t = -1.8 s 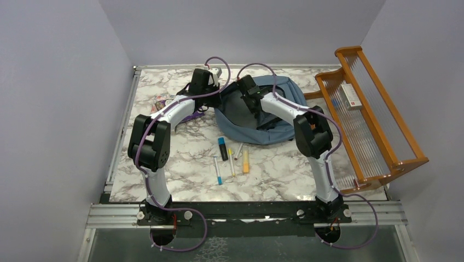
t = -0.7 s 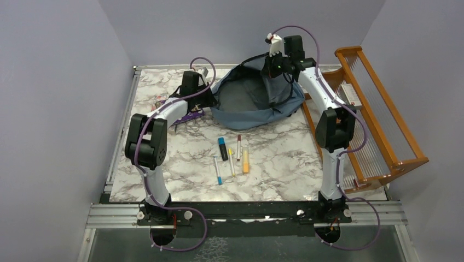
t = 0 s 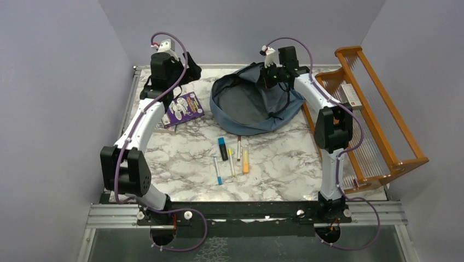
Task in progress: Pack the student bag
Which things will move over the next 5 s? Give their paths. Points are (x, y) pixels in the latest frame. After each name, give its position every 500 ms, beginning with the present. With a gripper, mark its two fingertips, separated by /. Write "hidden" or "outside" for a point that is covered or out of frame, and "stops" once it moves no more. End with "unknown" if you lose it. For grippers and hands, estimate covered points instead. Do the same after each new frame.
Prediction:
robot's left gripper: (183, 74)/(201, 69) (172, 94)/(190, 88) (164, 97)/(180, 90) (151, 115)/(168, 104) (154, 116)/(169, 105) (154, 118)/(166, 109) (156, 118)/(163, 112) (158, 116)/(163, 112) stops
robot's right gripper: (257, 85)/(257, 85) (257, 86)/(257, 86) (258, 86)/(259, 85) (258, 83)/(261, 82) (255, 86)/(260, 85) (214, 113)/(220, 106) (196, 128)/(198, 118) (188, 131)/(188, 118) (188, 127)/(187, 116) (184, 117)/(184, 108) (185, 116)/(185, 113)

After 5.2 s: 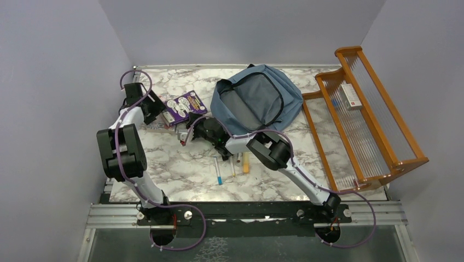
purple paperback book: (184, 109) (183, 102) (196, 90) (211, 84) (225, 72) (238, 66) (254, 48) (263, 39) (268, 35) (268, 37) (259, 38)
robot's left gripper: (156, 117)/(167, 107) (146, 92)/(162, 81) (157, 86)/(171, 78) (183, 81)/(195, 81) (205, 83)/(216, 85) (207, 77)/(217, 80) (230, 76)/(238, 79) (242, 67)/(247, 67) (256, 58)/(257, 59) (261, 54)/(261, 55) (263, 56)/(263, 57)
robot's right gripper: (188, 118)/(188, 115) (190, 108)/(191, 104) (206, 94)/(209, 91) (223, 87)/(225, 86) (238, 71)/(239, 71) (252, 70)/(253, 70) (266, 56)/(266, 57) (275, 48)/(274, 49) (281, 46)/(280, 47) (281, 49)/(279, 50) (284, 52)/(283, 53)

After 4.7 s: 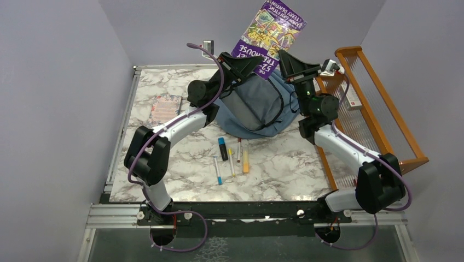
purple paperback book: (268, 38) (250, 38) (231, 60) (213, 80) (204, 84) (199, 84) (199, 85) (212, 91) (227, 95) (240, 94) (251, 92)
robot's left gripper: (262, 55)/(262, 55) (259, 58)/(259, 58) (220, 68)/(221, 67) (208, 88)/(211, 87) (196, 90)/(199, 89) (193, 90)/(195, 89) (194, 89)/(196, 88) (200, 93)/(202, 92) (226, 105)/(228, 102) (236, 97)/(238, 95) (251, 96)/(252, 94)
robot's right gripper: (282, 49)/(281, 50) (286, 62)/(287, 63) (274, 82)/(287, 81) (253, 97)/(267, 91) (242, 110)/(253, 99) (252, 108)/(260, 96) (256, 101)/(256, 100) (254, 82)/(254, 82) (255, 78)/(255, 78) (259, 80)/(259, 80) (261, 83)/(261, 83)

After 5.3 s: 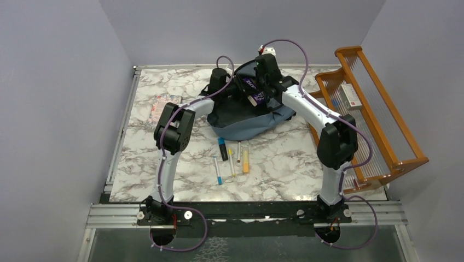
robot's left gripper: (257, 93)/(258, 91) (264, 93)/(265, 92) (259, 96)/(267, 89) (250, 99)/(263, 92) (239, 97)/(254, 91) (239, 90)/(253, 85) (175, 96)/(189, 86) (145, 112)/(163, 102) (146, 117)/(164, 109) (150, 116)/(166, 109) (161, 123)/(173, 117)
robot's right gripper: (261, 82)/(261, 82) (260, 85)/(260, 85) (261, 84)/(261, 84) (261, 85)/(261, 85) (261, 87)/(261, 87) (260, 88)/(260, 88) (253, 98)/(259, 96) (242, 89)/(249, 87) (230, 113)/(237, 112) (228, 115)/(235, 114) (226, 117)/(232, 116)

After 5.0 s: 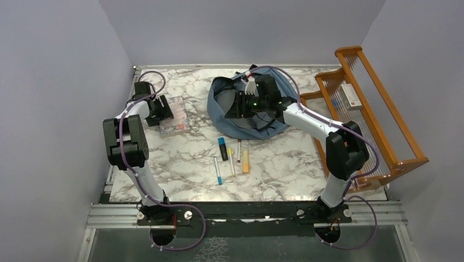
pink floral book: (173, 117) (173, 117) (178, 116) (188, 114) (188, 114) (188, 113) (188, 113) (188, 113) (190, 113) (191, 109) (210, 96)
robot's left gripper: (161, 123)/(173, 117) (160, 126)/(174, 118) (163, 119)/(173, 114) (175, 116)/(179, 114) (177, 115)/(177, 115) (178, 115)/(178, 115) (179, 115)/(179, 115) (179, 115)/(179, 114) (180, 114)/(180, 114) (174, 105)/(186, 96) (174, 82)/(189, 79)
robot's right gripper: (225, 117)/(232, 116) (204, 106)/(211, 106) (195, 114)/(202, 114) (197, 111)/(205, 111) (197, 112)/(205, 113) (197, 113)/(205, 116) (195, 114)/(202, 118) (195, 116)/(200, 119) (197, 118)/(200, 119) (199, 111)/(201, 111) (220, 100)/(223, 99)

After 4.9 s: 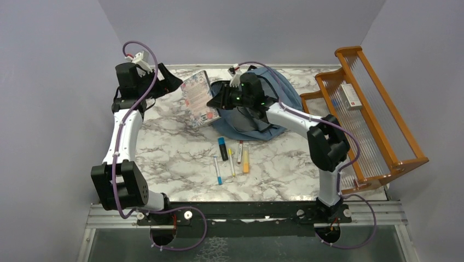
pink floral book: (199, 99) (239, 88) (241, 118) (240, 121) (241, 124) (242, 128) (242, 128) (233, 116) (205, 90) (190, 92) (189, 96)
robot's left gripper: (167, 86)/(182, 81) (201, 71)/(214, 78) (216, 80)/(224, 95) (227, 95)/(231, 109) (229, 115)/(231, 124) (232, 121)/(233, 128) (233, 125)/(234, 128) (227, 114)/(229, 116) (197, 89)/(201, 89) (185, 93)/(189, 92) (184, 98)/(188, 97)
robot's right gripper: (209, 103)/(212, 103) (249, 93)/(252, 92) (253, 119)/(254, 116) (253, 123)/(253, 120) (254, 123)/(253, 119) (256, 126)/(255, 122) (256, 125)/(255, 121) (265, 109)/(273, 98) (259, 102)/(272, 95) (242, 112)/(254, 101) (246, 109)/(257, 98)

